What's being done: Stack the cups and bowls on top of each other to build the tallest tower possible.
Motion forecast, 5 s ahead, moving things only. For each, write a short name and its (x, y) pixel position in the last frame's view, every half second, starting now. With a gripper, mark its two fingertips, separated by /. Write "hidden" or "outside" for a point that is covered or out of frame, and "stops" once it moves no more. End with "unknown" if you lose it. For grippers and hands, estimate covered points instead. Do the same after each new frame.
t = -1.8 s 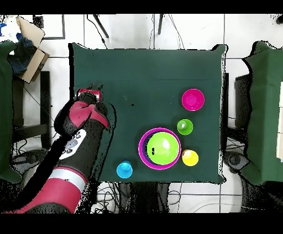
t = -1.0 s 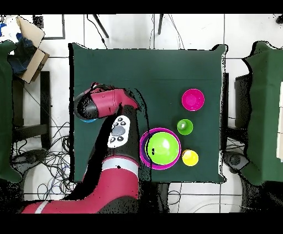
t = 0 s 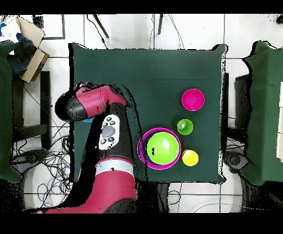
gripper: (93, 81)/(102, 83) (91, 83)/(99, 84) (92, 84)/(101, 85) (96, 88)/(104, 89) (99, 95)/(107, 96) (99, 96)/(107, 96) (96, 93)/(105, 93) (93, 92)/(102, 92) (92, 101)/(101, 100) (90, 109)/(98, 109) (94, 115)/(102, 114)

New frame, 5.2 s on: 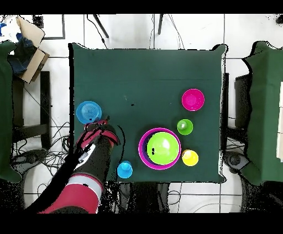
blue bowl: (89, 113) (100, 121) (102, 122) (98, 118) (93, 115) (92, 115) (93, 115) (100, 114) (97, 113) (94, 112) (95, 109)
gripper: (100, 118)/(107, 116) (105, 122)/(113, 120) (106, 123)/(113, 122) (105, 121)/(112, 121) (100, 114)/(108, 114) (99, 111)/(107, 111) (100, 110)/(109, 111) (105, 115)/(112, 115) (105, 114)/(108, 114) (105, 112)/(106, 112) (105, 109)/(105, 109)

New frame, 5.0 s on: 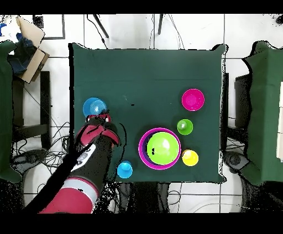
blue bowl: (95, 109) (107, 111) (109, 113) (105, 113) (109, 118) (115, 134) (119, 148) (128, 151) (130, 148) (126, 147) (137, 150)
gripper: (105, 109)/(105, 109) (117, 112)/(117, 112) (119, 112)/(119, 112) (115, 112)/(115, 112) (123, 118)/(123, 118) (125, 133)/(125, 133) (128, 147)/(128, 147) (142, 149)/(142, 149) (144, 147)/(144, 147) (140, 144)/(140, 144) (151, 146)/(151, 146)

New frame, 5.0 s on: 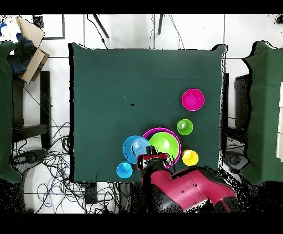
blue bowl: (137, 150) (149, 153) (155, 152) (163, 147) (163, 147) (163, 147) hidden (163, 147) stops
gripper: (151, 146)/(151, 146) (165, 150)/(165, 150) (162, 150)/(168, 149) (158, 148)/(168, 146) (156, 146)/(166, 144) (145, 136)/(154, 133) (141, 112)/(151, 109) (136, 87)/(146, 84) (127, 64)/(137, 62) (133, 55)/(142, 52) (144, 54)/(153, 51)

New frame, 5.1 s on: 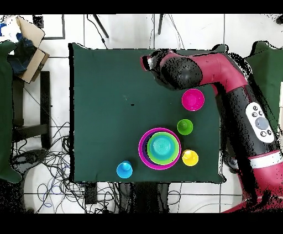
gripper: (146, 55)/(155, 51) (159, 64)/(168, 61) (162, 70)/(171, 67) (161, 74)/(170, 71) (159, 76)/(168, 73) (163, 78)/(172, 75) (167, 82)/(176, 78) (165, 84)/(174, 79) (172, 86)/(181, 82) (174, 86)/(183, 83) (167, 91)/(176, 88)

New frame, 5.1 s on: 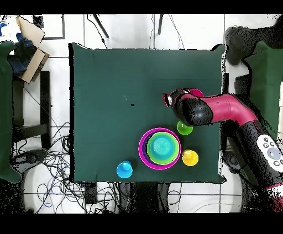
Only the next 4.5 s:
gripper: (166, 92)/(175, 89) (168, 93)/(177, 90) (177, 86)/(186, 83) (171, 84)/(180, 82) (168, 85)/(176, 83) (172, 88)/(179, 86) (180, 89)/(188, 87) (180, 87)/(189, 85) (167, 90)/(176, 88) (167, 104)/(175, 101)

